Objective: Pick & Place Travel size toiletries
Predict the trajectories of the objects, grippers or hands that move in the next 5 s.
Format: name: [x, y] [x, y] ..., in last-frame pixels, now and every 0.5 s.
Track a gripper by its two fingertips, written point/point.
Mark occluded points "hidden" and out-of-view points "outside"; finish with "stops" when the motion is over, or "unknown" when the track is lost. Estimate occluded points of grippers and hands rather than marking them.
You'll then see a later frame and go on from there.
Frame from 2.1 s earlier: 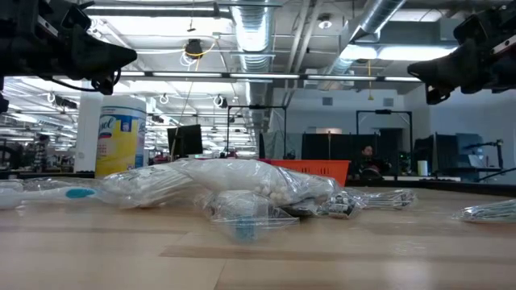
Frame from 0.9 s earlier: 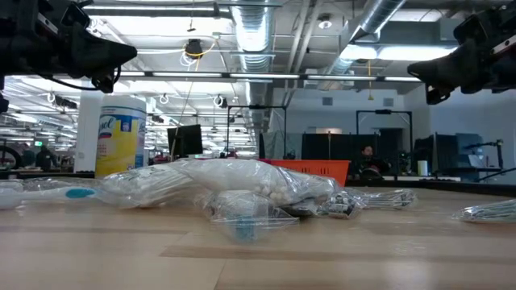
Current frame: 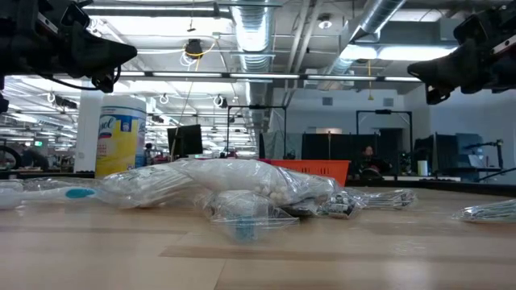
robot's left gripper: [135, 53]/[135, 53] [135, 53]/[135, 53] [136, 34]/[135, 33] outside outside outside outside outside outside outside outside
robot's right gripper: [408, 71]/[408, 71] [408, 71]/[408, 71] [408, 71]/[408, 71] [408, 71]/[408, 71] [408, 71]/[408, 71] [408, 71]/[408, 71] [410, 73]/[410, 73] [410, 35]/[410, 35] outside outside outside

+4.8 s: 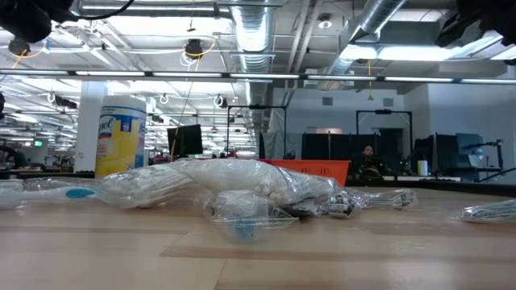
robot's right gripper: outside outside outside [394, 4]/[394, 4] [367, 11]/[367, 11] [370, 15]/[370, 15] [372, 12]/[372, 12] [372, 12]/[372, 12] outside outside outside

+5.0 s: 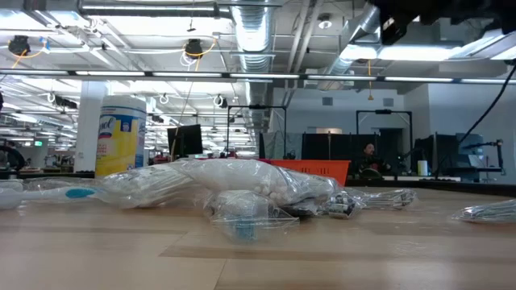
robot's left gripper: outside outside [221, 25]/[221, 25] [207, 70]/[207, 69] [185, 110]/[185, 101] [182, 116]/[183, 105] [173, 144]/[177, 135] [178, 156]/[184, 140] [176, 160]/[182, 144] [181, 157]/[186, 141] [191, 148]/[195, 129]
robot's right gripper: outside outside [350, 30]/[350, 30] [360, 46]/[360, 46] [364, 46]/[364, 46] [362, 55]/[358, 61] [351, 60]/[345, 67] [364, 33]/[355, 41] stops

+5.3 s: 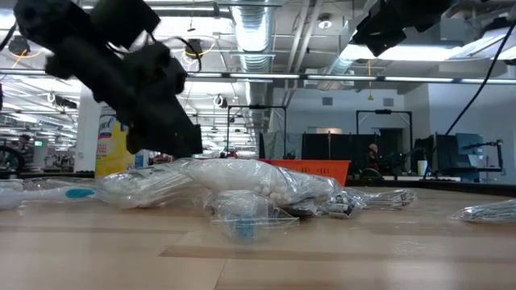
robot's left gripper: [194, 159]/[201, 143] [191, 189]/[197, 174] [200, 175]/[202, 168] [211, 108]/[212, 107] outside outside outside outside outside outside outside
robot's right gripper: [366, 32]/[356, 40] [367, 33]/[357, 41] [367, 33]/[357, 42] [352, 27]/[345, 36] outside outside outside outside outside outside outside

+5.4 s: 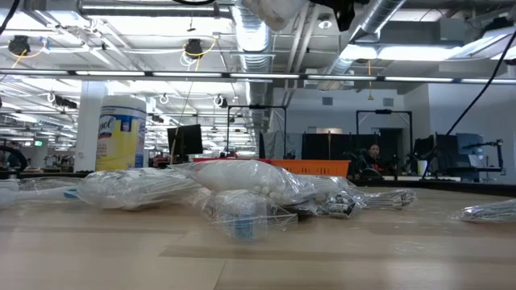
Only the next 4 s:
clear Vanity Pack bag: [276, 6] [289, 27] [301, 48] [306, 63] [311, 53] [308, 43] [308, 43] [307, 43] [303, 50]
robot's left gripper: outside [230, 5]/[237, 6] [230, 3]/[242, 4] [250, 35]/[256, 32] [261, 33]/[260, 20] [276, 35]/[276, 21] [285, 37]/[287, 24] [286, 25]/[286, 24] [284, 31]/[284, 31]
robot's right gripper: outside [306, 10]/[306, 10] [318, 60]/[318, 60] [320, 65]/[320, 65] [326, 48]/[326, 48] [324, 40]/[324, 40] [324, 41]/[324, 41] [324, 41]/[324, 41] [323, 46]/[322, 47]

